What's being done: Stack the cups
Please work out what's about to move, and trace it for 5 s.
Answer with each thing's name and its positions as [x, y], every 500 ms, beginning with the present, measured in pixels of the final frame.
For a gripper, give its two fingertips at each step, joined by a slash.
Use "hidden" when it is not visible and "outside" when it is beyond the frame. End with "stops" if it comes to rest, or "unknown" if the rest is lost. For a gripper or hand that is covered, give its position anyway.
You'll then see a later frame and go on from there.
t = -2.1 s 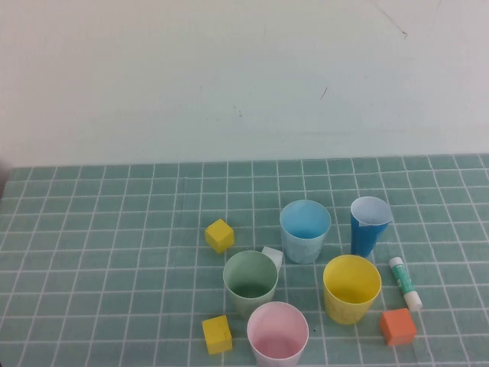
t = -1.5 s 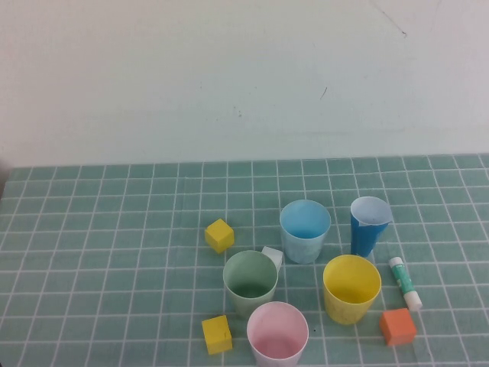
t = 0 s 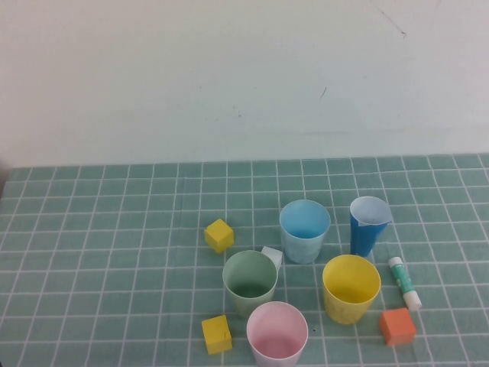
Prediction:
robot's left gripper: outside outside outside outside outside outside outside outside outside [90, 204]/[90, 204] [211, 228]/[216, 231]

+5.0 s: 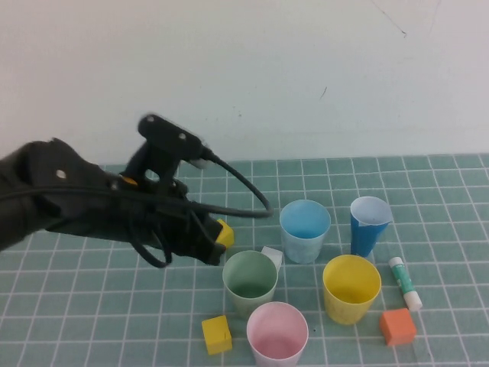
green cup: [251, 284] [251, 284] [247, 285] [247, 290] [248, 293] [250, 288] [259, 272] [274, 307] [276, 323] [276, 319] [274, 330]
robot's left gripper: [211, 228]/[216, 231] [207, 243]/[237, 260] [218, 269]/[226, 273] [241, 255]/[241, 255] [229, 247]/[249, 261] [235, 276]/[240, 279] [242, 240]/[243, 241] [257, 280]/[258, 281] [265, 292]/[266, 293] [266, 292]/[266, 293] [254, 277]/[269, 301]

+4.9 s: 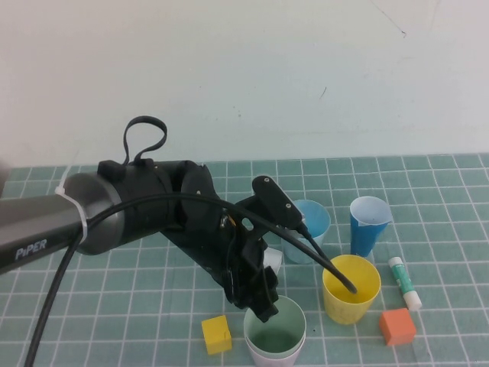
light blue cup: [304, 231] [304, 231] [304, 231] [304, 231] [304, 231] [303, 232] [307, 232] [319, 240] [336, 253] [353, 266] [360, 267]
robot's left gripper: [258, 281]/[271, 300] [216, 206]/[218, 209] [130, 170]/[130, 170] [30, 240]/[30, 240] [80, 259]/[80, 259] [91, 258]/[92, 259] [97, 259]/[97, 259] stops
robot's right gripper: outside outside outside [336, 178]/[336, 178] [299, 195]/[302, 179] [311, 225]/[319, 202] [316, 229]/[316, 227] [320, 140]/[320, 139] [374, 213]/[374, 212] [360, 252]/[360, 251] [372, 242]/[373, 241]

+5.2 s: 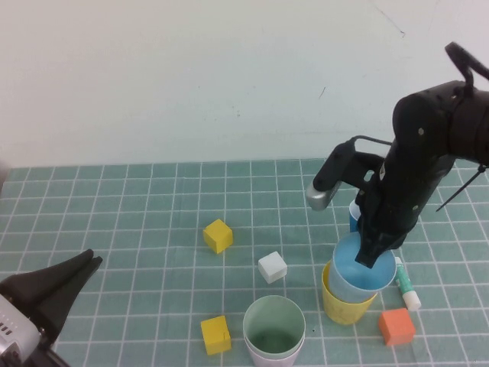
light blue cup: [361, 267] [352, 281] [351, 281] [351, 281] [320, 281] [289, 282] [276, 295] [275, 315] [273, 323] stops
yellow cup: [351, 289] [351, 289] [351, 289] [351, 289] [317, 291] [283, 292] [272, 304] [274, 323] [273, 328] stops
robot's left gripper: [95, 257]/[95, 257] [95, 257]/[95, 257] [94, 257]/[94, 257] [94, 257]/[94, 257] [98, 257]/[98, 257] [145, 250]/[145, 250] [147, 249]/[147, 249] [149, 249]/[149, 249] [149, 249]/[149, 249] [168, 244]/[168, 245] [180, 271]/[180, 271]
robot's right gripper: [369, 251]/[369, 250] [356, 239]/[368, 223] [366, 250]/[380, 234] [366, 279]/[382, 265] [373, 283]/[375, 281] [313, 233]/[315, 232] [284, 295]/[285, 293] [288, 297]/[290, 293] [295, 243]/[308, 215] outside outside

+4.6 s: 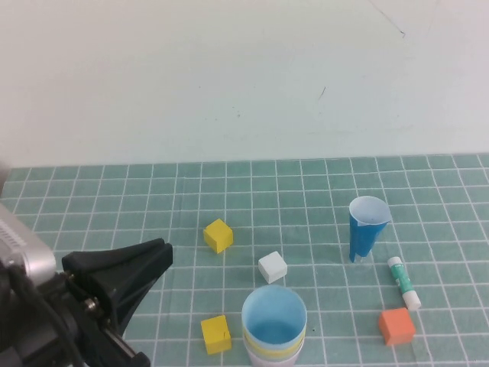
robot's left gripper: [169, 249]/[169, 249] [180, 271]/[180, 271] [176, 279]/[176, 279] [176, 279]/[176, 279] [116, 258]/[116, 258] outside outside outside stops

